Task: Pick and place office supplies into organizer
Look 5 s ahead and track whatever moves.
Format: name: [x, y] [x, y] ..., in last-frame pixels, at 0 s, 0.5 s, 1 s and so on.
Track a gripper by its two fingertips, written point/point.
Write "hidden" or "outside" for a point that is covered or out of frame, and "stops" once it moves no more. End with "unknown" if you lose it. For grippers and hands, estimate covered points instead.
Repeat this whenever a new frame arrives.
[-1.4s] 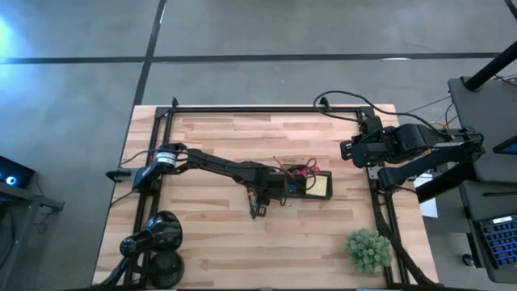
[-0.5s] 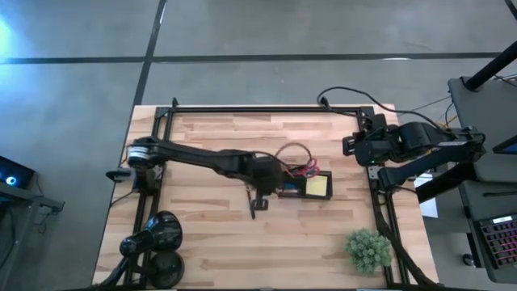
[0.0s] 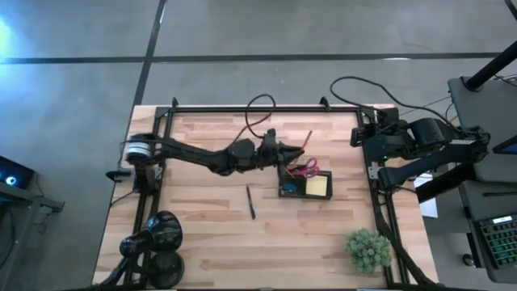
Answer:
orange pencil: [303, 146] [289, 158] [274, 171] [260, 183] [236, 184] [217, 186] [217, 186] hidden hidden hidden hidden
black desk organizer: [305, 183] [303, 179] [302, 175] [300, 171] stops
robot's left gripper: [303, 150]/[303, 150] [302, 152]/[303, 152] [298, 163]/[300, 166] [294, 158]/[298, 163] [253, 159]/[257, 163] [251, 172]/[254, 178] [208, 186]/[204, 190] [213, 188]/[210, 192] [215, 192]/[212, 196] [213, 196]/[212, 196] [239, 193]/[239, 194]
robot's right gripper: [360, 124]/[360, 124] [360, 126]/[360, 126] [360, 126]/[360, 126] [362, 125]/[362, 125] [365, 125]/[365, 125] [363, 127]/[363, 127] [360, 134]/[361, 134] [360, 138]/[360, 138] stops

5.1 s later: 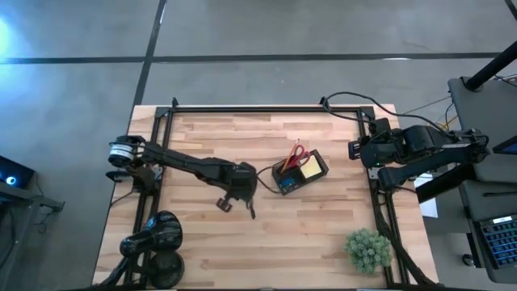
black pen: [250, 202] [250, 202] [250, 202] [250, 202] [250, 202] [250, 202] [250, 202] hidden hidden hidden [292, 203]
robot's left gripper: [244, 192]/[244, 193] [276, 175]/[276, 175] [296, 142]/[297, 142] [295, 153]/[295, 153] [291, 157]/[291, 157] [281, 154]/[286, 161] [250, 191]/[242, 197] [258, 205]/[250, 210] [253, 208]/[250, 210] [256, 204]/[256, 204] [290, 150]/[290, 150]

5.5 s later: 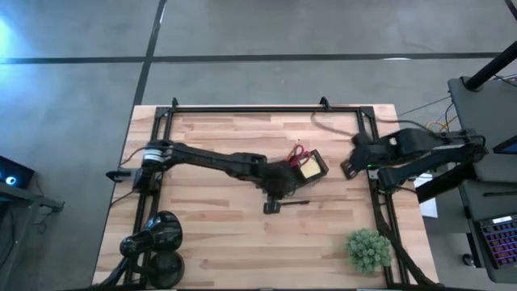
robot's left gripper: [285, 194]/[285, 196] [280, 205]/[280, 205] [278, 208]/[278, 208] [278, 204]/[278, 204] [277, 203]/[277, 203] [275, 205]/[275, 205] [276, 206]/[276, 206] [278, 202]/[278, 202] [277, 200]/[277, 200] [277, 203]/[277, 203] [280, 199]/[280, 199]
robot's right gripper: [350, 159]/[351, 158] [342, 178]/[343, 177] [340, 176]/[342, 176] [341, 177]/[343, 176] [340, 177]/[342, 176] [340, 175]/[342, 175] [341, 175]/[342, 175] [341, 177]/[343, 176] [341, 177]/[343, 176] [341, 178]/[343, 178] [343, 195]/[345, 195]

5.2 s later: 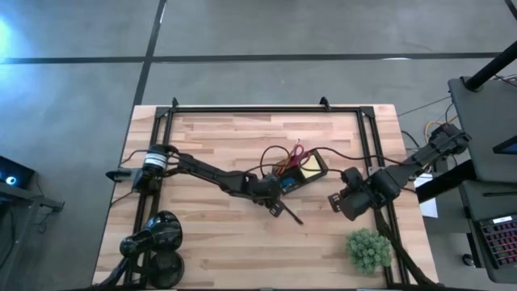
black pen: [290, 213] [290, 212] [290, 211] [290, 211] [290, 210] [290, 210] [289, 210] [289, 210] [289, 210] [286, 209] [280, 205]
robot's left gripper: [277, 200]/[277, 200] [277, 199]/[277, 199] [278, 198]/[278, 198] [280, 193]/[280, 193] [280, 194]/[280, 194] [279, 199]/[279, 199] [280, 200]/[280, 200] [273, 198]/[273, 198] [245, 198]/[245, 198] [237, 198]/[237, 198] [236, 201]/[236, 201]
robot's right gripper: [343, 197]/[345, 196] [342, 196]/[344, 196] [341, 195]/[343, 195] [341, 195]/[343, 195] [341, 195]/[343, 194] [341, 194]/[343, 194] [333, 210]/[335, 209] [306, 224]/[311, 220] [290, 222]/[298, 216] [288, 217]/[291, 214] [292, 212]/[292, 212]

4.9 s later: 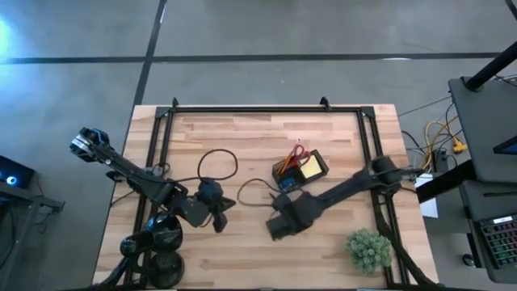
black pen: [280, 205] hidden [287, 154] [304, 150] [306, 151] [302, 153] [298, 156] [294, 159] stops
robot's left gripper: [236, 203]/[236, 203] [235, 198]/[235, 198] [231, 206]/[231, 206] [230, 205]/[230, 205] [230, 203]/[230, 203] [230, 202]/[230, 202] [230, 202]/[230, 202] [235, 204]/[235, 204] [242, 171]/[242, 171] [203, 139]/[203, 139] [212, 147]/[212, 147]
robot's right gripper: [289, 213]/[289, 213] [303, 196]/[303, 196] [298, 149]/[298, 149] [311, 144]/[310, 144] [314, 141]/[314, 141] [307, 146]/[306, 146] [296, 158]/[290, 151] [288, 140]/[297, 130] [295, 179]/[305, 172] [330, 176]/[331, 160] [340, 176]/[332, 161]

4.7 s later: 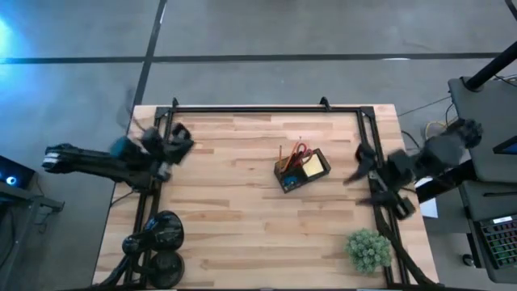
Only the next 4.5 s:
robot's right gripper: [344, 189]/[336, 172] [336, 164]/[331, 151] [338, 166]/[333, 154] [324, 164]/[325, 155] stops

